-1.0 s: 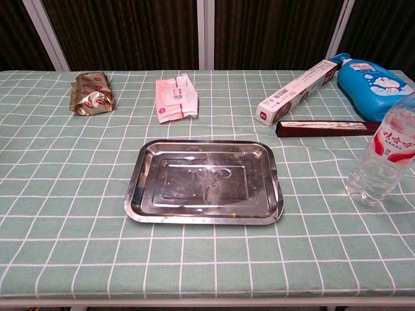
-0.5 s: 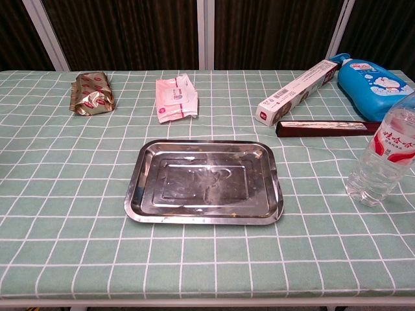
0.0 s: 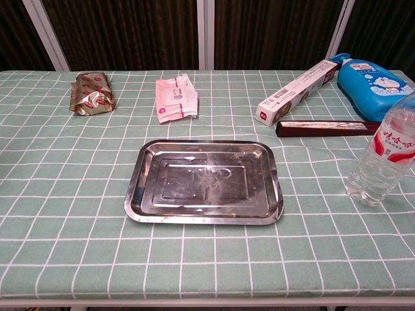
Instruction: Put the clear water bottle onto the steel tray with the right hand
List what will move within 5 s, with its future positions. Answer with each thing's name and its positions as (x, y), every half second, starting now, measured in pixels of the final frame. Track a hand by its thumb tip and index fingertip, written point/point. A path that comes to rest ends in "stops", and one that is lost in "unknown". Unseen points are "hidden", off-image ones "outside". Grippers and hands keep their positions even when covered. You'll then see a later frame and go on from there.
clear water bottle: (390, 146) (390, 146) (389, 144) (386, 141) (380, 99) (289, 82) (300, 59) (338, 55) (284, 60) (297, 53) (307, 76)
right robot hand: outside outside (370, 156)/(363, 95) (363, 147)/(354, 139) (353, 108)/(345, 105) (259, 92)/(258, 88) (272, 66)/(270, 65) (307, 62)/(304, 60) (250, 71)/(248, 67) (263, 60)/(260, 58) (276, 86)/(274, 83)

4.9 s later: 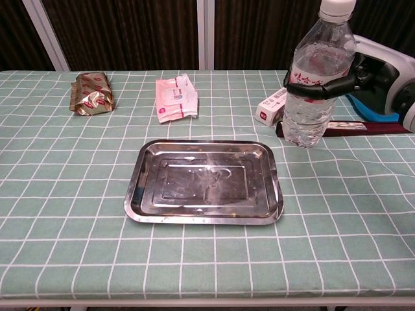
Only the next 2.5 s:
clear water bottle: (318, 76) (263, 76) (230, 124) (228, 131) (222, 130) (222, 130)
right robot hand: (287, 87)/(285, 84) (232, 81)/(230, 80) (204, 130)/(202, 126) (199, 150)/(198, 135) (208, 152)/(202, 84) (344, 154)/(303, 83)

